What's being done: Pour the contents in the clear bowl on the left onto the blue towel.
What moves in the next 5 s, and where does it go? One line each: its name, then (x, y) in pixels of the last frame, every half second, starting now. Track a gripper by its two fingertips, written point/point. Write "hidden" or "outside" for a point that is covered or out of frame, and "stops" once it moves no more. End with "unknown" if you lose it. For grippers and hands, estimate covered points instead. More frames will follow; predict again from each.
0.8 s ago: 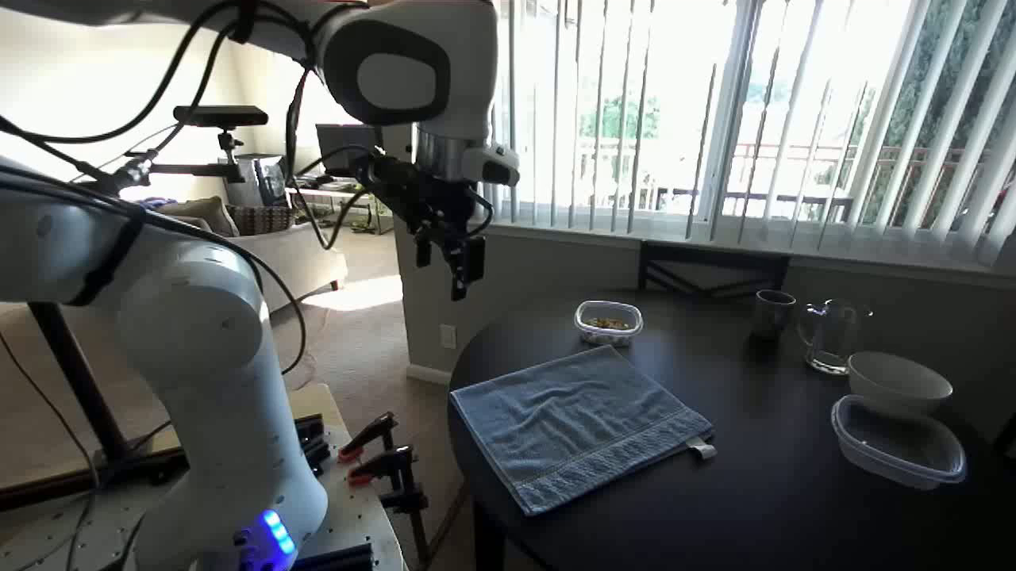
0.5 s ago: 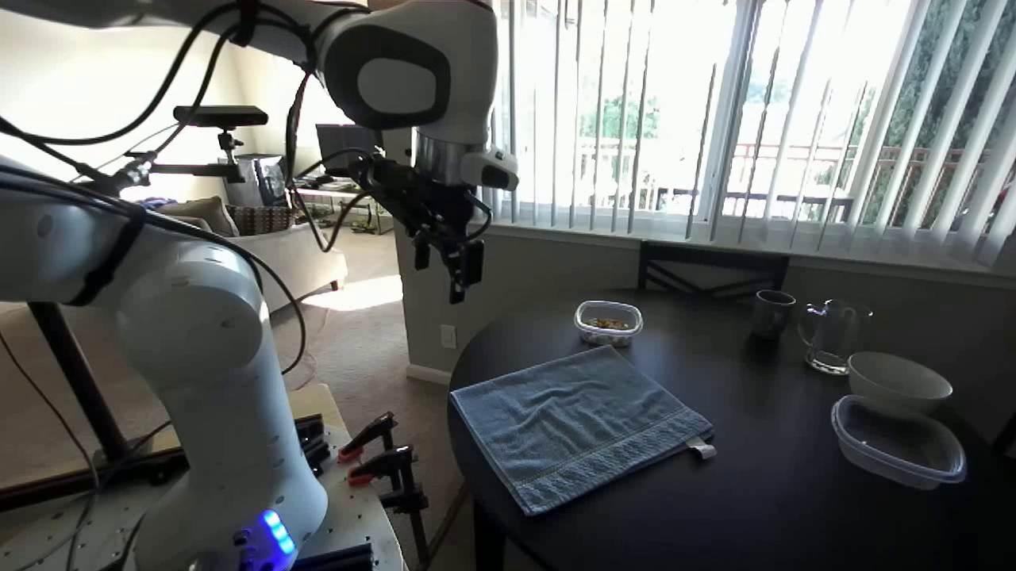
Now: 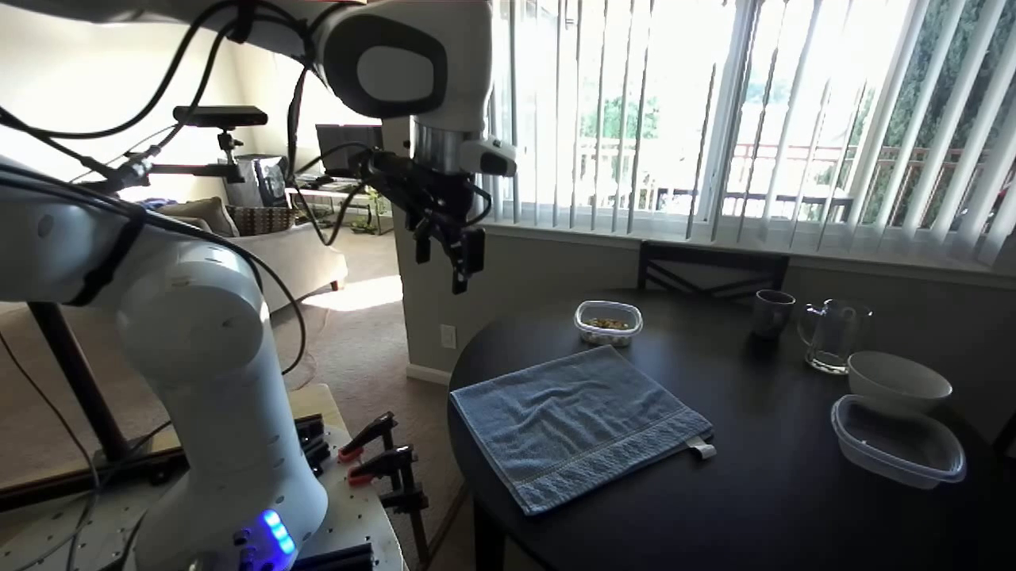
gripper: (457, 292)/(425, 265) (454, 216)/(424, 208) (496, 203)/(478, 190) (505, 202)/(488, 189) (531, 206)/(519, 190) (577, 259)/(576, 240) (597, 295)/(607, 278) (605, 321)/(619, 306) (604, 338)/(618, 325) (603, 344)/(616, 334) (595, 338)/(604, 331)

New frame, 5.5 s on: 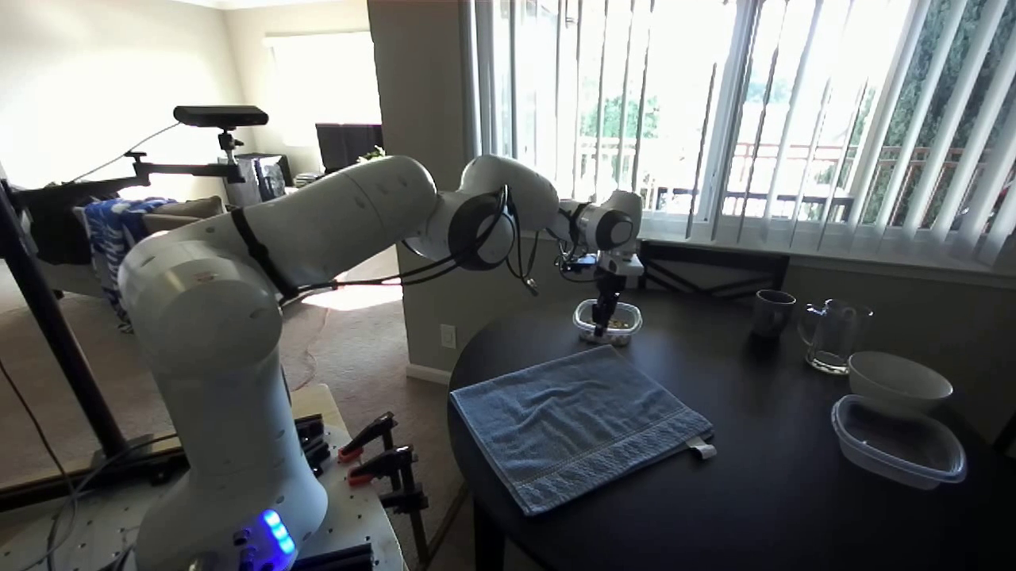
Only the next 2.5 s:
small clear plastic bowl: (606, 320) (616, 315) (623, 307) (624, 299) (601, 293) (586, 278)
tan snack pieces: (606, 325) (614, 321) (622, 318) (624, 317) (595, 334) (565, 363)
gripper: (599, 337)/(603, 334) (606, 321)/(608, 320) (621, 283)/(622, 282) (614, 282)/(615, 283) (581, 262)/(582, 264) (572, 245)/(574, 248)

